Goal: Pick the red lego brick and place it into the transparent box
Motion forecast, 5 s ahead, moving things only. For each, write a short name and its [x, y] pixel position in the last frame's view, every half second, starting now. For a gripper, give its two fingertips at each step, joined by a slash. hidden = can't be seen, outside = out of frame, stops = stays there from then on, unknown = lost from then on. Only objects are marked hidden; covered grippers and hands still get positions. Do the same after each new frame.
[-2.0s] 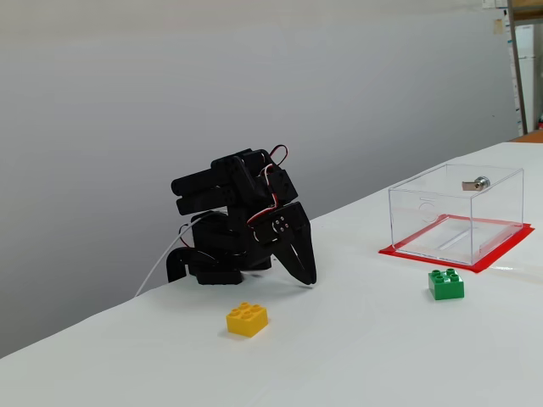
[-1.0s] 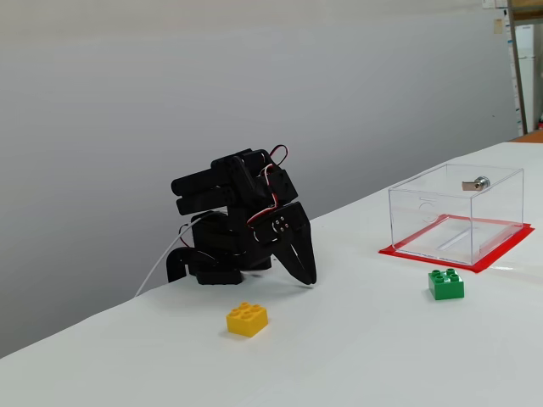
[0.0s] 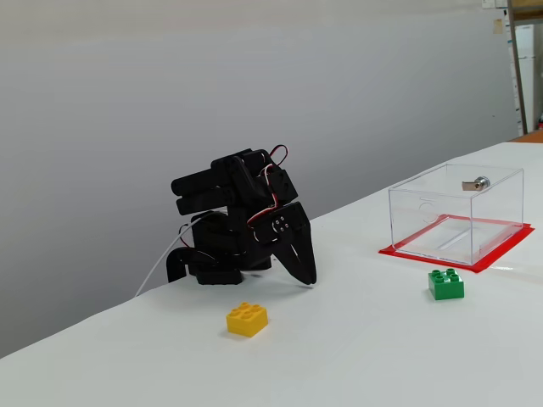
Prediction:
gripper: [302, 288]/[302, 288] [302, 288]/[302, 288] [303, 280]/[303, 280] [318, 256]/[318, 256] [290, 275]/[290, 275] [256, 310]/[256, 310] [218, 353]/[217, 353] [177, 371]/[177, 371] [166, 388]/[165, 388] [179, 391]/[133, 394] [185, 400]/outside

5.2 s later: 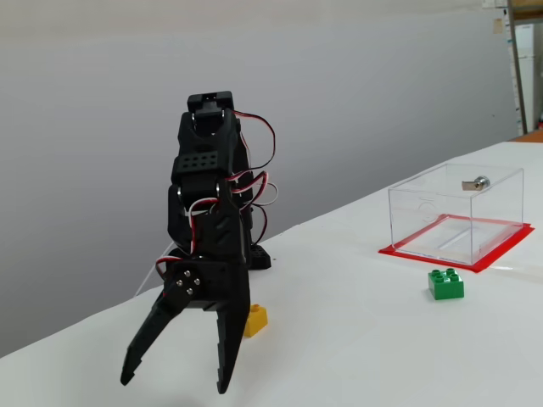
gripper: [193, 403]/outside outside outside outside outside outside outside stops

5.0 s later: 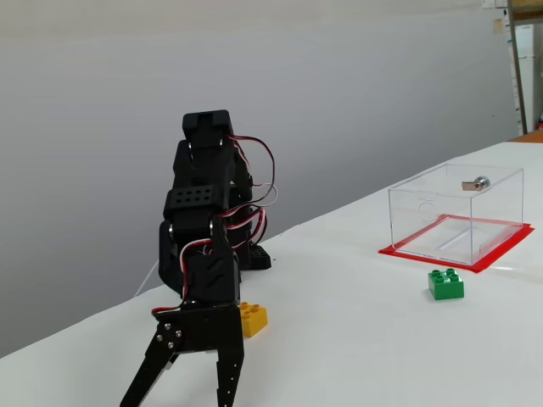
red lego brick: hidden hidden [203, 383] [247, 274] [310, 199] [383, 144] [423, 122] [434, 122] [442, 134] [450, 148] [462, 187]
gripper: outside outside outside [241, 310]/[207, 315] [300, 239]/[268, 245] [401, 157]/[381, 160] [429, 146]/[424, 148] [434, 139]/[434, 143] [441, 152]/[448, 155] [438, 178]/[446, 181] [438, 180]/[447, 184]

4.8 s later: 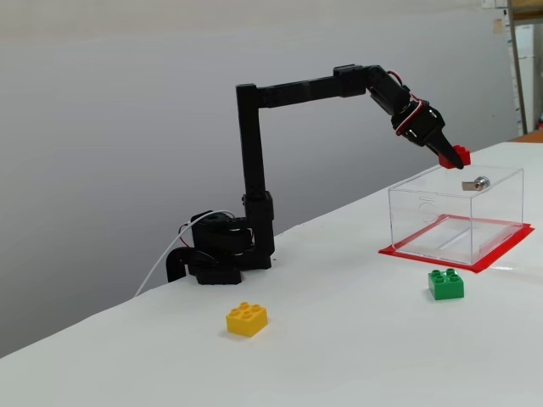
red lego brick: [455, 157] [473, 231] stops
gripper: [438, 180]/[446, 183] [436, 178]/[456, 186] [437, 179]/[451, 185] [443, 161]/[443, 161] [441, 116]/[441, 116] [388, 124]/[388, 124] [347, 155]/[347, 155] [338, 201]/[338, 201] [344, 232]/[344, 232] [332, 271]/[332, 271] [308, 284]/[308, 284]

